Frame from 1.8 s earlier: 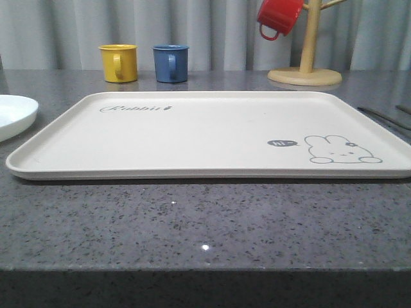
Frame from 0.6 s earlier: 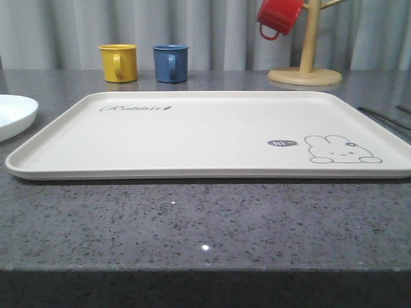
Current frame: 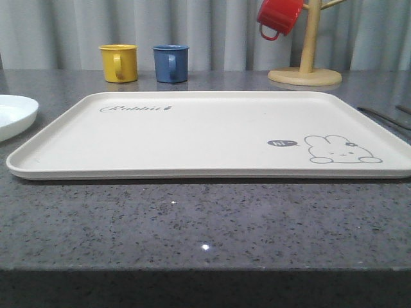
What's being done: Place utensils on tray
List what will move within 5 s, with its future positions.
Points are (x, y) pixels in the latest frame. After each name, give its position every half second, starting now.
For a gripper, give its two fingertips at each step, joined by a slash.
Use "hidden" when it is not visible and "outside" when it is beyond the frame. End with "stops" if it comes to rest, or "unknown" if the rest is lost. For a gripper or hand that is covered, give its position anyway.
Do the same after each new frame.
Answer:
white plate: (14, 117) (14, 117) (14, 117) (14, 117) (14, 117) (49, 102) (93, 83) (132, 78) (137, 109) (139, 126) (139, 126)
left gripper: outside outside outside outside (0, 103)/(3, 98) (47, 88)/(56, 88) (106, 70)/(122, 75) (156, 67)/(179, 76) (166, 100)/(194, 111) (154, 62)/(187, 67) outside

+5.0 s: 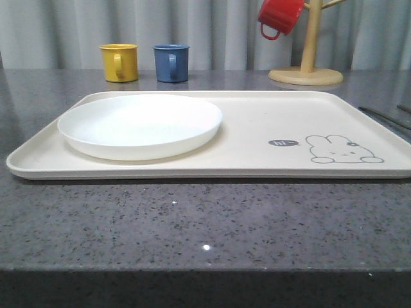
metal fork: (388, 119) (388, 119) (388, 119) (388, 119) (388, 119) (388, 119) (389, 118) (388, 94) (317, 90) (261, 115) (251, 133)
right gripper: outside outside outside outside (410, 93)/(410, 94) (405, 128)/(410, 129) (408, 132)/(410, 134) (396, 107)/(403, 109) (310, 97)/(320, 98) (251, 119)/(262, 119) (248, 121)/(268, 121)

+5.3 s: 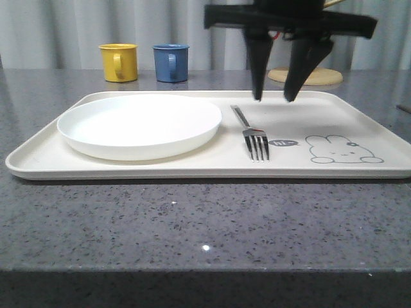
pair of metal chopsticks: (405, 109) (405, 109) (405, 109) (405, 109) (399, 103) (383, 90) (344, 106) (300, 130) (300, 133) stops
right gripper: (258, 99)/(290, 101) (390, 47)/(410, 48) outside outside outside (372, 89)/(385, 90) (335, 107)/(348, 108) (289, 129)/(303, 130) (325, 88)/(350, 90) (387, 38)/(410, 39) outside

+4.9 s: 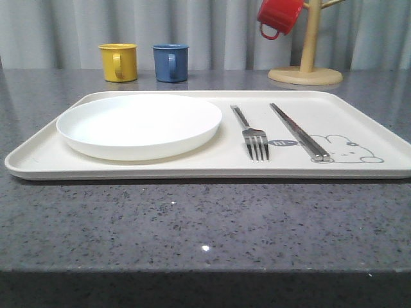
metal spoon: hidden hidden hidden hidden (379, 81) (371, 109) (366, 133) (365, 137) stops
right gripper: outside outside outside outside (360, 81)/(371, 83) (353, 108)/(363, 110) (345, 127)/(360, 127) (340, 124)/(363, 124) outside outside outside

